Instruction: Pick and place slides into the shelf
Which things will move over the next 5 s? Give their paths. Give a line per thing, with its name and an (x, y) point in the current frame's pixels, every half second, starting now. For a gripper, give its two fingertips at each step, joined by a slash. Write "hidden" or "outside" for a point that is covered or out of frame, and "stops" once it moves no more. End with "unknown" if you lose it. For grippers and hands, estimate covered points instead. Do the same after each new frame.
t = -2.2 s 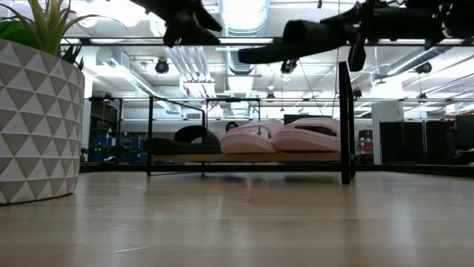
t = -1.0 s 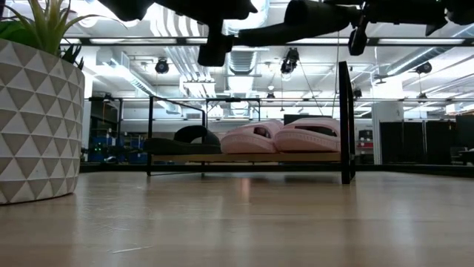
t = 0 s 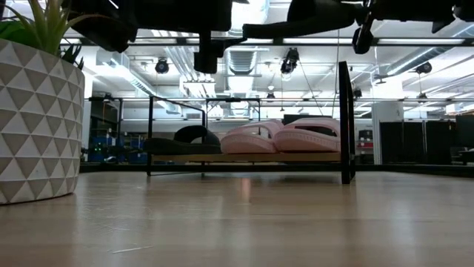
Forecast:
black slide sandal: (301, 20) (296, 20) (292, 20) (277, 28) (252, 51) (238, 72) (232, 88) (225, 105) (218, 124) (213, 136) (210, 140)
robot's left gripper: (248, 9)/(245, 40) (252, 21)/(248, 51) (253, 27)/(251, 43) (248, 36)/(248, 41) (222, 57)/(222, 61) (221, 72)/(222, 75) (214, 89)/(216, 91) (207, 102)/(208, 105) (202, 124)/(203, 127) (201, 135)/(201, 139) (211, 136)/(210, 155)
robot's right gripper: (329, 1)/(329, 1) (320, 5)/(320, 6) (319, 2)/(319, 2) (318, 6)/(318, 9) outside/(326, 11) outside/(330, 5) outside/(328, 12) (328, 4)/(328, 16) (327, 10)/(327, 21) stops

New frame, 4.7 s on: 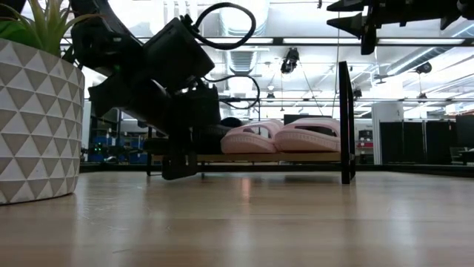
robot's left gripper: (201, 137)/(201, 142) (215, 129)/(214, 153) (222, 55)/(206, 43) (165, 21)/(164, 20) (138, 45)/(138, 45) (115, 64)/(115, 64) (116, 66)/(116, 66) (115, 76)/(115, 76) (111, 71)/(111, 71) (107, 82)/(107, 82) (110, 65)/(110, 65)
robot's right gripper: (327, 11)/(327, 22) (327, 13)/(327, 24) (327, 13)/(327, 23) (327, 25)/(327, 34) (327, 27)/(327, 35) (332, 18)/(331, 25) (360, 47)/(356, 52) (377, 44)/(377, 44) (367, 59)/(367, 59) (366, 77)/(366, 77) (367, 68)/(367, 68)

